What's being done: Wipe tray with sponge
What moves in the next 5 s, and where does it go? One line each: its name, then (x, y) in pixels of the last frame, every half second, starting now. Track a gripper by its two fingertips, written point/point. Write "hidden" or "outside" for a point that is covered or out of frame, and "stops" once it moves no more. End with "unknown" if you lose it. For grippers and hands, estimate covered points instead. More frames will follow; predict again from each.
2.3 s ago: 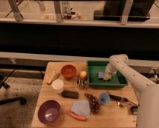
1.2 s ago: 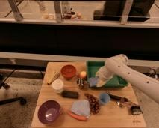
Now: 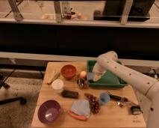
blue sponge: (91, 77) (94, 75) (95, 76) (94, 79) (92, 77) (93, 76) (96, 75) (98, 75) (100, 75) (101, 76) (101, 76)
robot's right gripper: (93, 75)/(93, 73) (96, 74)/(96, 72) (98, 75)/(98, 73) (97, 78)/(96, 76) (93, 77)/(93, 75) (94, 74)/(94, 73) (98, 74)/(98, 72) (101, 74)/(101, 72) (104, 75)/(104, 73) stops

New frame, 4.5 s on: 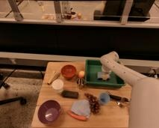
robot's right gripper: (104, 75)/(104, 73) (104, 75)/(104, 73) (104, 75)/(104, 73) (104, 75)/(104, 73) (104, 75)/(104, 73) (104, 77)/(104, 72) (105, 80)/(104, 68) (105, 80)/(104, 68) (104, 77)/(104, 72) (104, 75)/(104, 74) (104, 75)/(104, 74)

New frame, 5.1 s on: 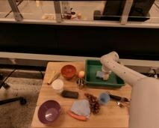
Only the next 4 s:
robot's right gripper: (104, 75)/(104, 74) (104, 77)/(104, 72) (105, 81)/(104, 68) (104, 80)/(104, 68) (104, 81)/(103, 68) (104, 81)/(104, 68) (105, 81)/(104, 68) (103, 79)/(102, 66) (103, 78)/(102, 65)

